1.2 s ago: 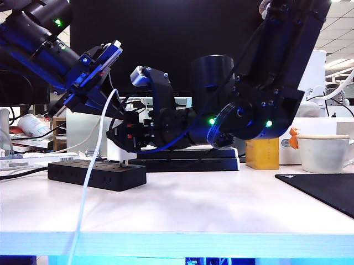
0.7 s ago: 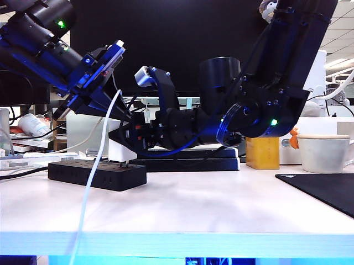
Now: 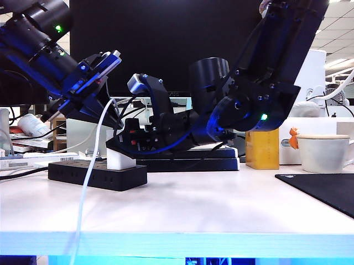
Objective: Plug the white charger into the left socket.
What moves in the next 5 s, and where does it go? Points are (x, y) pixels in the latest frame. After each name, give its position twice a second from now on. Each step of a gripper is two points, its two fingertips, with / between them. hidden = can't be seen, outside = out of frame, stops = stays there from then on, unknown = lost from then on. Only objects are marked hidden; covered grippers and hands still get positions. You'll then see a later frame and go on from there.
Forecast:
white charger: (121, 150) (121, 150) (122, 149) (129, 148) stops
robot's left gripper: (116, 130)/(118, 129) (117, 129)/(119, 128) (107, 118)/(109, 117) (90, 102)/(92, 101) outside outside outside outside outside outside outside
robot's right gripper: (114, 156)/(130, 154) (114, 153)/(130, 151) (118, 161)/(145, 159) (139, 93)/(152, 95) outside outside (319, 97)/(319, 97) (333, 158)/(333, 158) (345, 179)/(345, 179) (346, 179)/(346, 179) (341, 139)/(341, 139)

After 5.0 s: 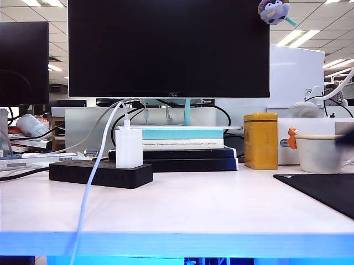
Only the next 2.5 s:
robot's right gripper: (341, 141)/(341, 141) outside outside outside outside outside

